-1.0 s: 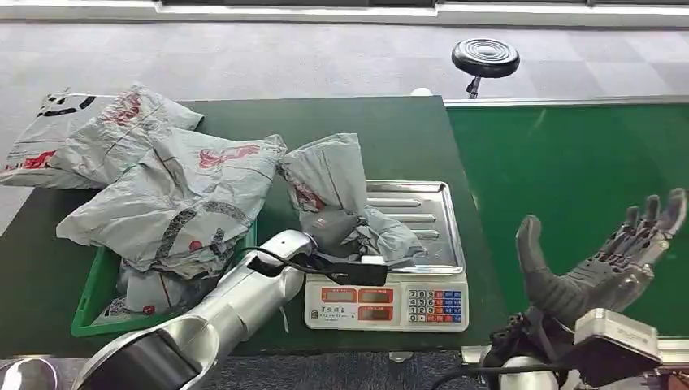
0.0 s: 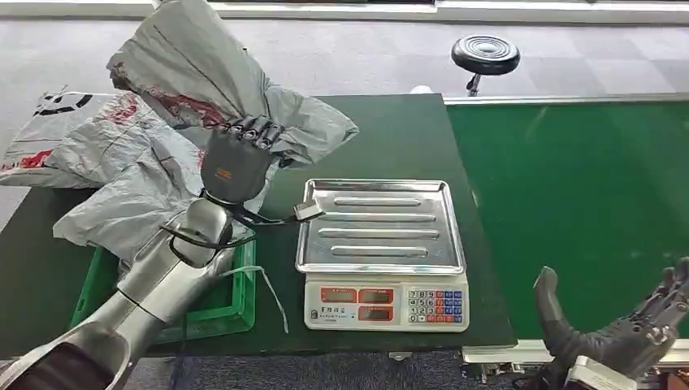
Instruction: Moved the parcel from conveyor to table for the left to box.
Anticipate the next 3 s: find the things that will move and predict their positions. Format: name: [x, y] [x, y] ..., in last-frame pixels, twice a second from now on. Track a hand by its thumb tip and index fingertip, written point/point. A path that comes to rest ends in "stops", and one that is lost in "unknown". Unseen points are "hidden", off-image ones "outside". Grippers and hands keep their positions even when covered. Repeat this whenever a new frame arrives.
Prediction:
crumpled grey parcel with red print: [221, 86] [204, 144] [169, 177] [144, 185] [167, 197] [185, 203] [185, 203]
large grey parcel with black circular logo and red print: [175, 198] [169, 200] [154, 205] [141, 211] [138, 217] [142, 222] [142, 222]
left robot hand: [284, 158]/[279, 127] [257, 200]/[251, 172] [225, 224]/[217, 199] [204, 226]/[192, 203] [235, 237]/[201, 190] [123, 275]/[102, 200] [10, 321]/[24, 222]
right robot hand: [547, 270]/[687, 262] [551, 280]/[685, 280] [555, 285]/[685, 290] [558, 286]/[687, 293] [559, 291]/[687, 297] [600, 300]/[687, 357] [625, 300]/[687, 361]

